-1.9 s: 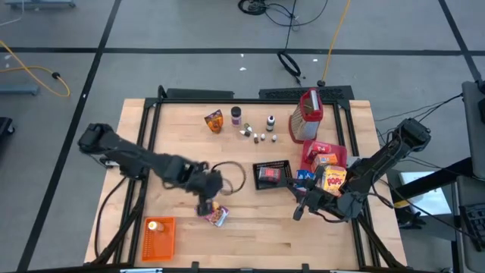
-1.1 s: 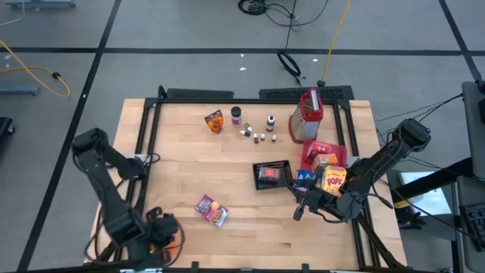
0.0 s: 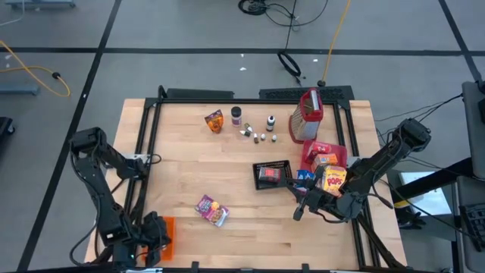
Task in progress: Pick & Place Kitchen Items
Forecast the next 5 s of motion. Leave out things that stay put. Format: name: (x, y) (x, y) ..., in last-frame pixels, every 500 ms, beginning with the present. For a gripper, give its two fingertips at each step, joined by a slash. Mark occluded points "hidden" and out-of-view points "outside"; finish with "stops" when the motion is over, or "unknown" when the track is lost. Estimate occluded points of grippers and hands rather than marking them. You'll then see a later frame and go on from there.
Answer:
robot's left gripper: (170, 241)/(171, 241) (171, 241)/(171, 243) (171, 241)/(172, 244) (192, 222)/(192, 225) (220, 178)/(221, 180) (242, 150)/(244, 153) (253, 141)/(256, 145) (261, 134)/(267, 142) (259, 130)/(265, 138) stops

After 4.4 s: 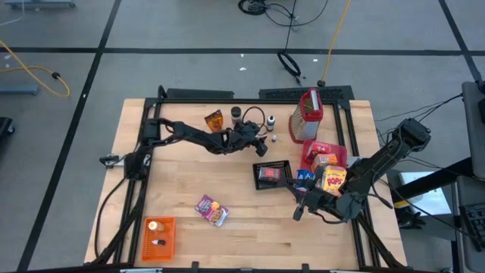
robot's left gripper: (259, 130)/(266, 137) (259, 130)/(265, 137) (264, 136)/(265, 137) (264, 140)/(265, 142) (253, 145)/(254, 147) (232, 163)/(232, 165) (206, 204)/(207, 206) (180, 237)/(180, 240) (161, 237)/(162, 240) (160, 229)/(162, 231) (162, 225)/(163, 228)

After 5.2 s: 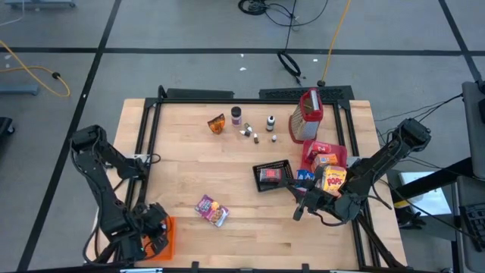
robot's left gripper: (162, 225)/(165, 229) (163, 225)/(167, 232) (172, 221)/(177, 229) (198, 210)/(201, 220) (224, 176)/(226, 185) (234, 146)/(237, 154) (238, 130)/(241, 137) (241, 130)/(243, 138) (244, 129)/(245, 137) (244, 131)/(245, 138) (243, 136)/(243, 137)

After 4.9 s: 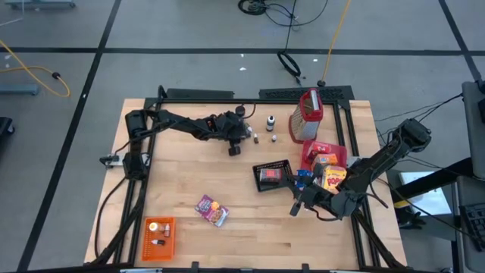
small dark bottle with white cap: (246, 133) hidden hidden hidden hidden hidden hidden hidden hidden hidden (169, 236)
robot's left gripper: (243, 136)/(243, 138) (244, 138)/(244, 139) (235, 145)/(235, 146) (213, 172)/(213, 174) (196, 206)/(196, 208) (171, 234)/(172, 235) (158, 243)/(159, 244) (157, 243)/(158, 245) (159, 238)/(163, 244) (172, 229)/(176, 235) (196, 202)/(199, 208)

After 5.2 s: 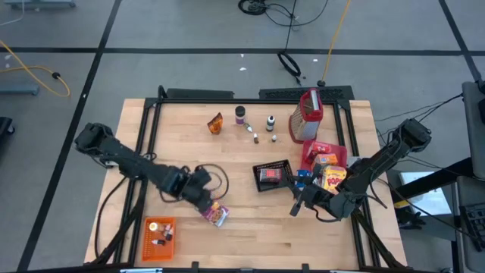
orange snack pouch: (215, 124) (215, 124) hidden hidden (216, 124) (217, 124) hidden (216, 130) (226, 146) (241, 162) (255, 178)
robot's left gripper: (203, 186)/(207, 192) (206, 150)/(211, 154) (209, 128)/(215, 132) (215, 125)/(220, 128) (217, 115)/(222, 119) (212, 120)/(217, 124) (213, 125)/(216, 127) (216, 129)/(216, 129) (224, 146)/(224, 146) (241, 167)/(241, 167) (252, 176)/(252, 176)

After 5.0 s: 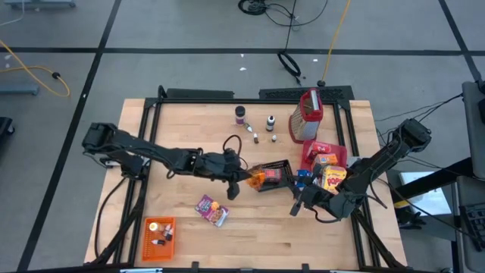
orange snack pouch: (255, 178) (266, 182) (271, 182) (269, 181) stops
robot's left gripper: (252, 176)/(252, 176) (264, 181)/(264, 181) (270, 177)/(270, 177) (265, 173)/(265, 173) (265, 172)/(265, 173) (265, 175)/(266, 178) (257, 147)/(260, 156) (237, 117)/(245, 128) (232, 101)/(243, 112) stops

